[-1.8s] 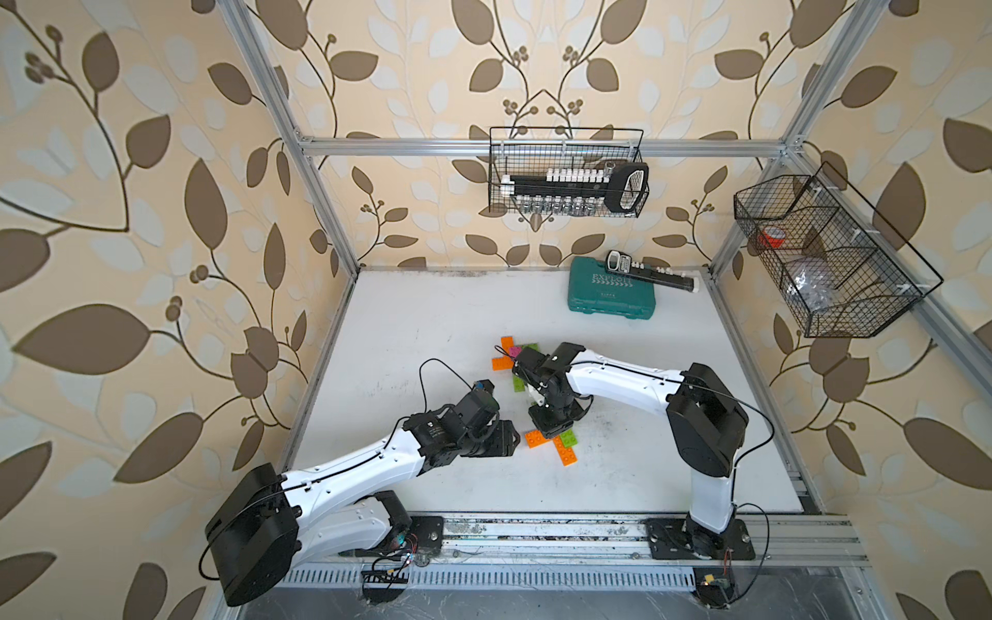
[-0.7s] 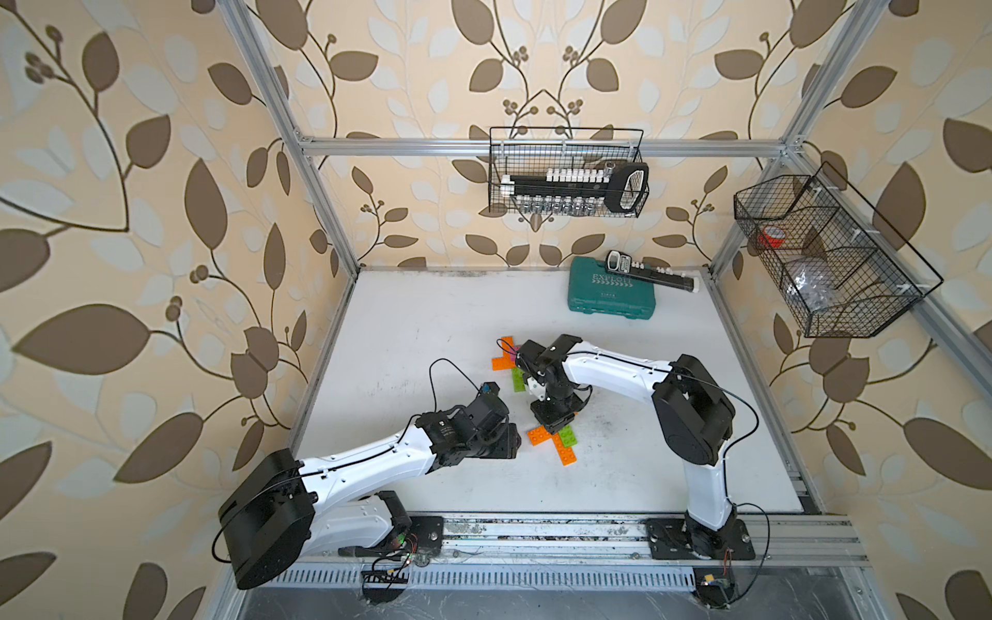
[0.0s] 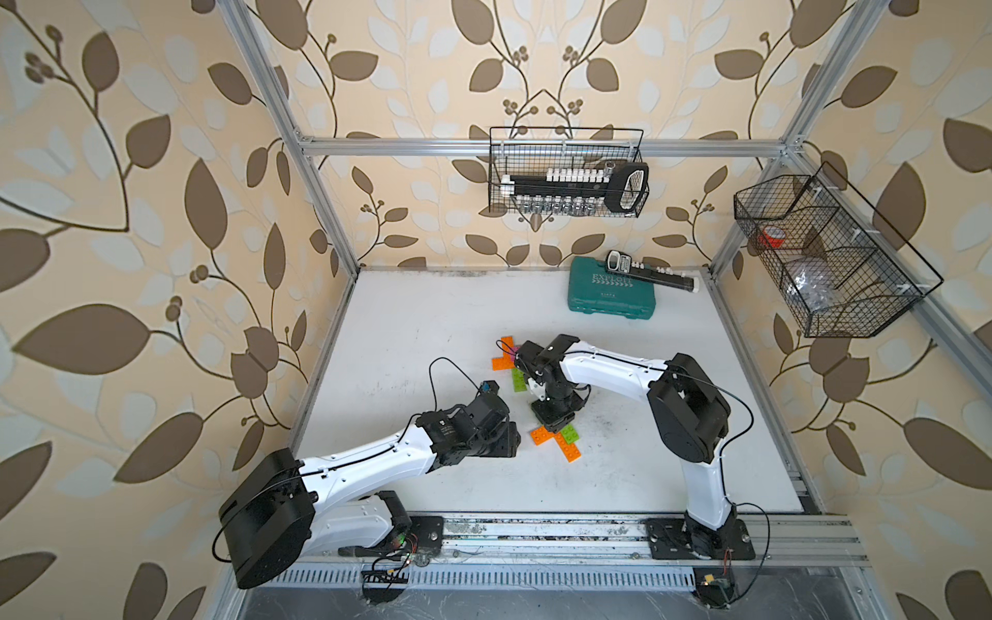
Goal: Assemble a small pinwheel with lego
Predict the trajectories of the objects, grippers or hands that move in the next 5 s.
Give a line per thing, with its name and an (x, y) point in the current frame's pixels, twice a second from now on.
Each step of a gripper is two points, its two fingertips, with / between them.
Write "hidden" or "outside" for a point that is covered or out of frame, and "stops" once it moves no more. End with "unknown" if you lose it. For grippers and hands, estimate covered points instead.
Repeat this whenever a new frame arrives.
robot's left gripper: (495, 440)/(519, 440) (497, 438)/(520, 438) (495, 435)/(519, 435) (492, 434)/(517, 434) (522, 393)/(547, 397) (556, 378)/(581, 383) (557, 380)/(581, 385) (558, 379)/(582, 384) (558, 379)/(582, 384) (536, 398)/(560, 401) (481, 421)/(504, 415)
robot's right gripper: (556, 430)/(557, 429) (557, 430)/(557, 429) (556, 430)/(558, 429) (552, 427)/(559, 423) (596, 385)/(607, 385) (601, 373)/(619, 375) (599, 372)/(615, 373) (602, 378)/(614, 378) (603, 379)/(614, 379) (588, 383)/(598, 381) (553, 424)/(560, 419)

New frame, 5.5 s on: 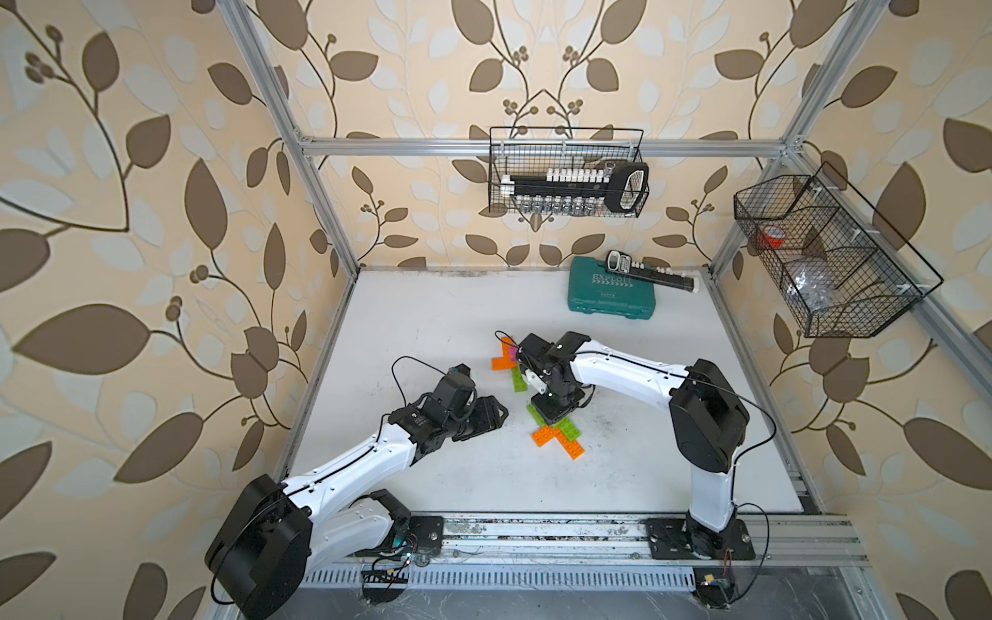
orange and green lego pinwheel: (555, 426) (555, 426) (555, 426) (564, 418) (580, 395) (583, 381) stops
robot's left gripper: (485, 421)/(506, 412) (486, 422)/(507, 414) (488, 420)/(509, 412) (488, 417)/(509, 409) (512, 373)/(535, 369) (529, 369)/(553, 368) (520, 370)/(552, 368) (493, 366)/(531, 367) (479, 355)/(518, 362) (428, 331)/(470, 338) (415, 360)/(452, 363)
robot's right gripper: (549, 421)/(557, 416) (549, 420)/(556, 414) (549, 419)/(556, 414) (550, 420)/(557, 415) (581, 368)/(590, 368) (580, 373)/(588, 372) (573, 370)/(596, 370) (579, 359)/(616, 361) (613, 344)/(654, 345) (655, 340)/(698, 345) (649, 349)/(687, 352)

